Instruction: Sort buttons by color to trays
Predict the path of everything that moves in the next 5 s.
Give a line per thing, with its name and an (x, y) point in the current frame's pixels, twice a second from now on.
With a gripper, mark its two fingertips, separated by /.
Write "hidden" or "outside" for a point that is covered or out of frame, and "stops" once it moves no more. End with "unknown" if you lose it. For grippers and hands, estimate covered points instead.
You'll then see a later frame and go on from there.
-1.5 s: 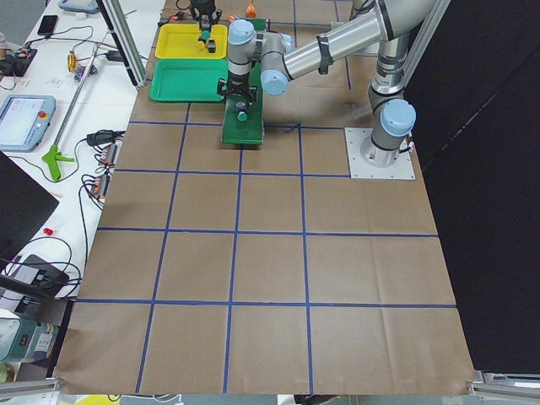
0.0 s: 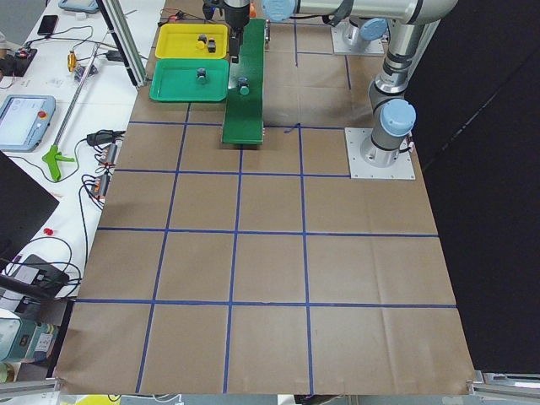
green push button: (243, 86) (244, 80) (244, 73) (245, 65) (246, 58) (246, 51) (243, 42) (232, 33) (222, 24) (207, 28) (196, 45)
robot's right gripper: (238, 20)/(219, 20) (262, 12)/(242, 13) (263, 19)/(244, 20) (256, 41)/(237, 41) (254, 55)/(235, 54) (254, 51)/(237, 52) (250, 45)/(241, 45) (248, 35)/(239, 35) (236, 21)/(228, 20) (212, 29)/(203, 28) (196, 52)/(187, 51)

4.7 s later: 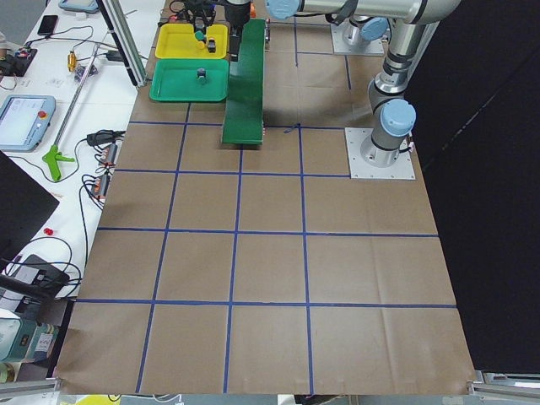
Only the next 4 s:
green push button: (199, 33) (193, 53) (188, 73) (186, 80) stops
robot's right gripper: (203, 38)/(194, 36) (195, 59)/(186, 58) (198, 53)/(178, 50) (217, 21)/(197, 19) (238, 3)/outside outside outside stops

